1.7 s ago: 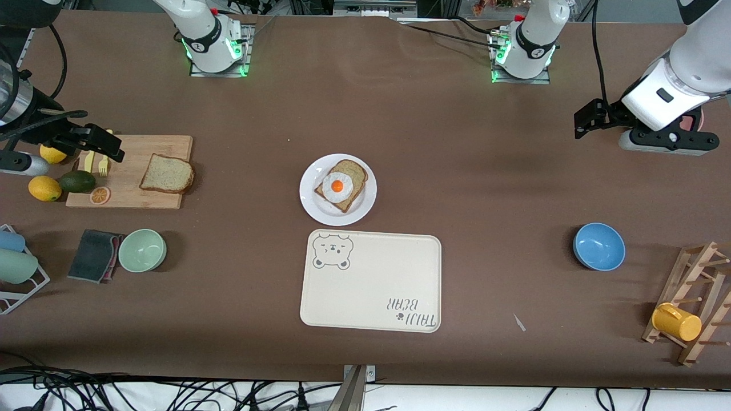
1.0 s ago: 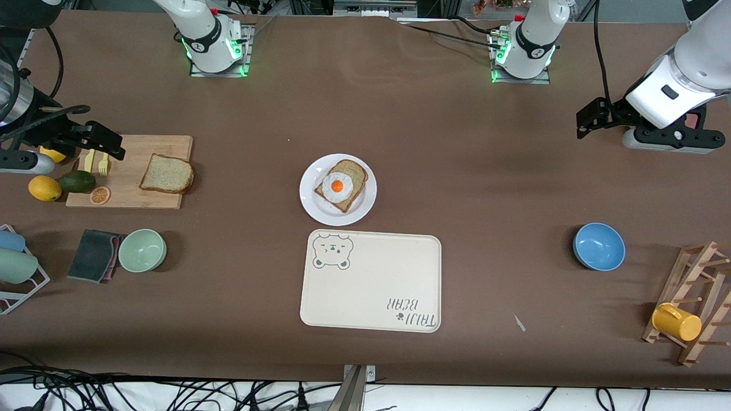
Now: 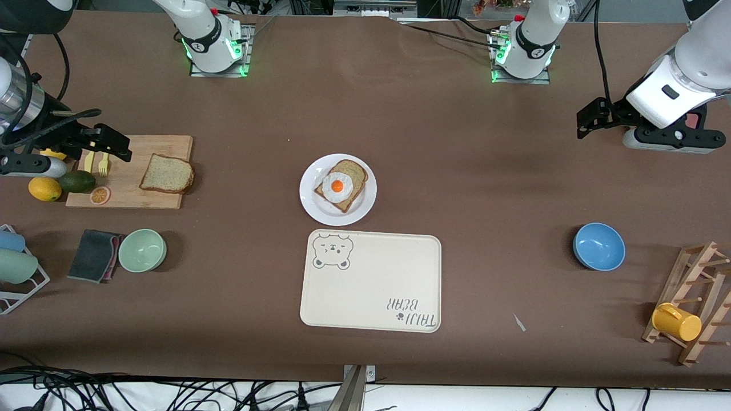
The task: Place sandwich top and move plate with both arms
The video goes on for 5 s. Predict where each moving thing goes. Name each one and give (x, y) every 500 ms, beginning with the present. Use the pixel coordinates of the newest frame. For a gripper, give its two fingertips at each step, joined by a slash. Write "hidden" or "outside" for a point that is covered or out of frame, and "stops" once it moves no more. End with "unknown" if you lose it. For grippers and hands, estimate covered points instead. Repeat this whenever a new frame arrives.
plain bread slice: (167, 174) (167, 174) (167, 174) (167, 174) (167, 174) (167, 174) (167, 174) (167, 174) (167, 174) (173, 175) (215, 179)
robot's right gripper: (83, 155)/(128, 157) (83, 155)/(128, 157) (97, 159)/(140, 162) (120, 174)/(159, 177) (138, 183)/(174, 189) (163, 184)/(195, 191) (173, 181)/(200, 187) (173, 173)/(200, 180) (178, 174)/(192, 177) (180, 174)/(185, 175) (218, 168)/(221, 169)

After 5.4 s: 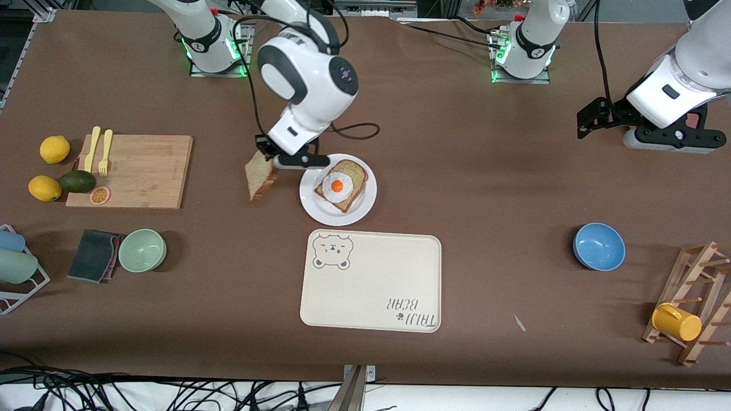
plain bread slice: (262, 175) (310, 176) (333, 178) (337, 182) stops
robot's left gripper: (580, 134)/(626, 138) (580, 134)/(626, 138) (580, 134)/(626, 138) (580, 134)/(626, 138) (580, 134)/(626, 138) (580, 134)/(626, 138) (580, 134)/(625, 138) (575, 134)/(620, 139) (534, 147)/(570, 154) (474, 179)/(501, 183) (419, 189)/(441, 196)
robot's right gripper: (268, 158)/(271, 159) (320, 156)/(322, 155) (339, 159)/(341, 159) (342, 162)/(343, 161) (342, 163)/(357, 158) (324, 163)/(354, 155) (239, 167)/(282, 165) (139, 164)/(180, 174) (100, 160)/(140, 172) (94, 160)/(134, 170) (88, 162)/(128, 170)

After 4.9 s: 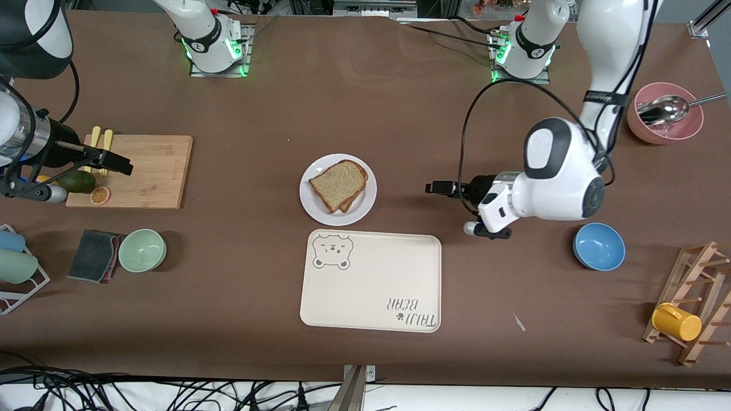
robot's left gripper: (428, 188)/(451, 193) (396, 195)/(414, 203) (380, 192)/(393, 200) (374, 191)/(385, 200) (369, 193)/(377, 200) (367, 193)/(373, 199) (365, 197)/(370, 202) (364, 197)/(365, 198) (361, 196)/(362, 196) (365, 200)/(366, 201) (372, 208)/(372, 208)
robot's right gripper: (89, 161)/(130, 170) (89, 157)/(129, 165) (111, 154)/(150, 160) (115, 166)/(155, 170) (98, 165)/(139, 168) (90, 161)/(132, 165) (70, 153)/(115, 156) stops

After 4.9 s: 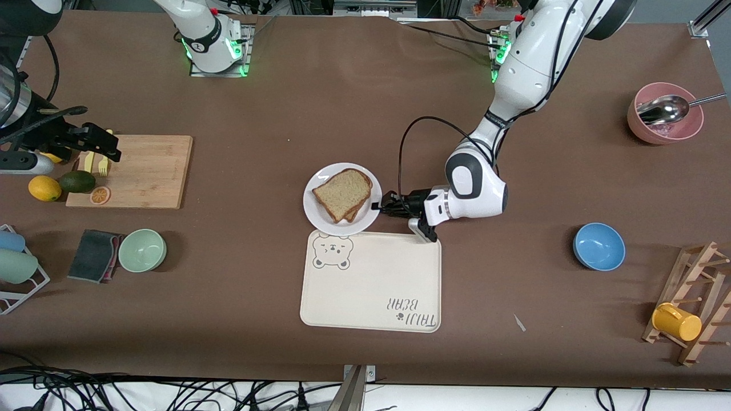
plain bread slice: (342, 194) (344, 200) (370, 231) (382, 258) (388, 273) (389, 277) stops
white round plate: (343, 199) (344, 205) (370, 236) (383, 262) (389, 276) stops
bread slice with fried egg: (345, 195) (348, 200) (372, 230) (384, 256) (390, 271) stops
robot's left gripper: (371, 207)/(372, 207) (375, 211)/(375, 212) (406, 241)/(406, 241) (415, 264)/(416, 264) (424, 277)/(424, 277) (422, 281)/(422, 282) (422, 281)/(422, 282) (419, 279)/(425, 281) (423, 280)/(430, 283) (439, 272)/(447, 276) (467, 261)/(484, 272)

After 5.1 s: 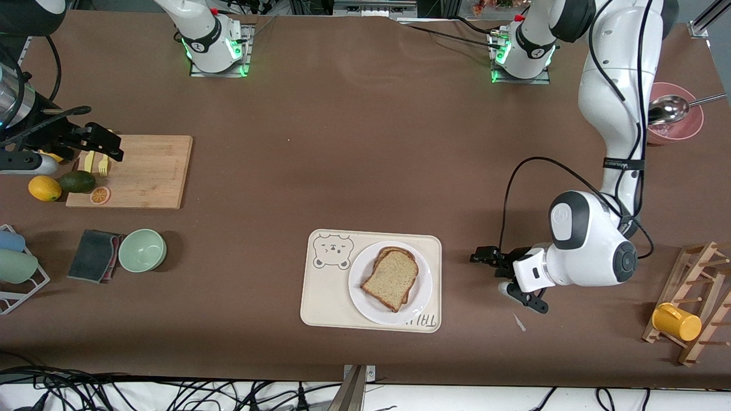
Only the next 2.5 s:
robot's left gripper: (471, 258)/(493, 272) (509, 247)/(544, 258) (548, 200)/(592, 203) (601, 162)/(646, 161) (607, 146)/(651, 144) (604, 146)/(648, 144)

